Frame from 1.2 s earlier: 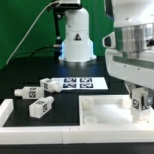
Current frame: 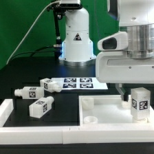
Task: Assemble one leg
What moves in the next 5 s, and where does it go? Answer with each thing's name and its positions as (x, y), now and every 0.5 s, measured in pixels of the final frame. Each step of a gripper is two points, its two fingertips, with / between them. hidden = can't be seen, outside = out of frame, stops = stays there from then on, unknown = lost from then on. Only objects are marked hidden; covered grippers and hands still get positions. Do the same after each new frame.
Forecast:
gripper: (129, 101)/outside (133, 101)/(152, 100) (135, 101)/(148, 102) (135, 100)/(142, 104) (133, 98)/(145, 104) (126, 98)/outside (126, 101)/outside (135, 100)/(148, 101) (134, 100)/(144, 103) (137, 99)/(140, 104) (133, 98)/outside

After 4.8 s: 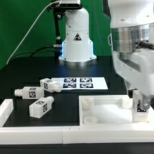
gripper: (134, 98)/(144, 105) (132, 98)/outside (127, 104)/outside (135, 104)/(149, 105) (134, 103)/(144, 106) (138, 102)/(142, 107) (134, 100)/(149, 107) (131, 101)/outside (134, 103)/outside (139, 102)/(150, 106) (144, 102)/(149, 107)

